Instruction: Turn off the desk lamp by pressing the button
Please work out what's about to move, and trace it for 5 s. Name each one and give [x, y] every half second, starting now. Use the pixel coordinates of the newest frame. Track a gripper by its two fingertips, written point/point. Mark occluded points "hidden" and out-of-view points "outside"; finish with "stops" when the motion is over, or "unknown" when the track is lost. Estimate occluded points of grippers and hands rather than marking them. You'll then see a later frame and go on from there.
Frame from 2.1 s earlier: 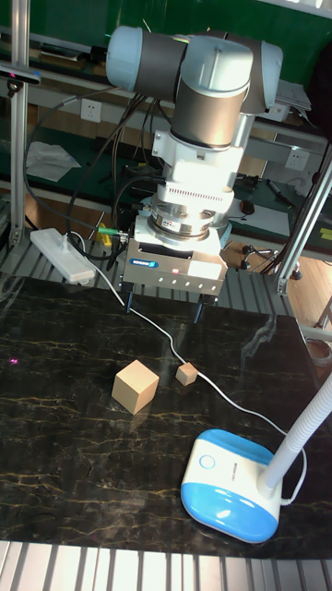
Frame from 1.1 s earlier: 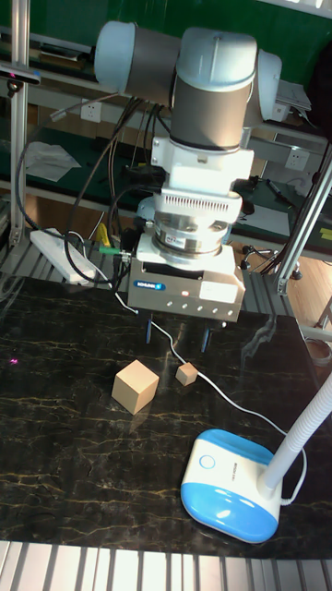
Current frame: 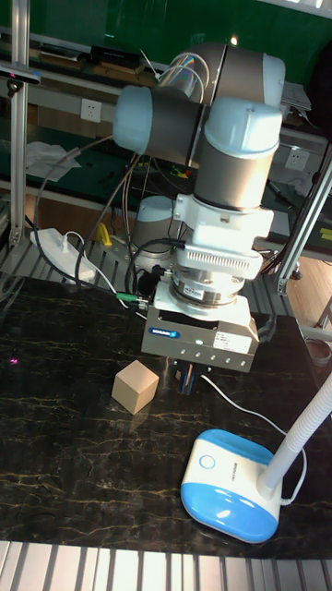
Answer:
robot gripper: [182, 393]/[189, 395] [193, 398]/[199, 399] [196, 401]/[202, 402] [189, 397]/[195, 398] [184, 392]/[190, 393] [187, 391]/[193, 392] [192, 403]/[199, 404] [198, 423]/[205, 424] [204, 445]/[211, 446] [209, 462]/[216, 463] [209, 454]/[215, 455]

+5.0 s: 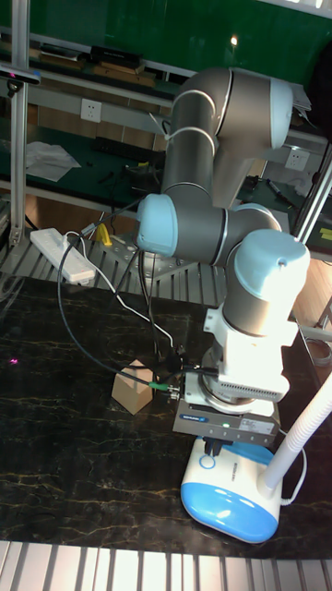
robot gripper: [209, 454]/[215, 455] [204, 456]/[211, 458] [204, 459]/[211, 460] [204, 462]/[211, 463] [204, 464]/[211, 465] [203, 465]/[210, 466] [203, 465]/[210, 466] [203, 465]/[209, 466] [203, 460]/[210, 461] [207, 449]/[214, 450] [210, 438]/[218, 439]

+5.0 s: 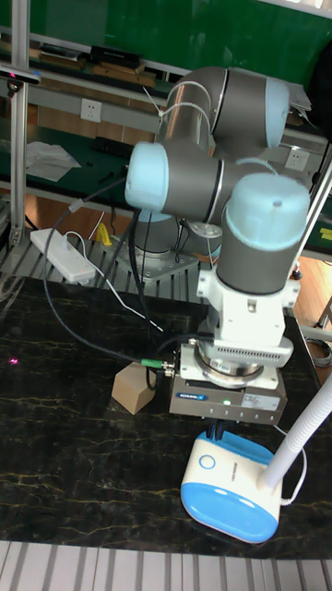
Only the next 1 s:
robot gripper: [210, 438]/[218, 439] [198, 417]/[205, 418] [185, 395]/[192, 397]

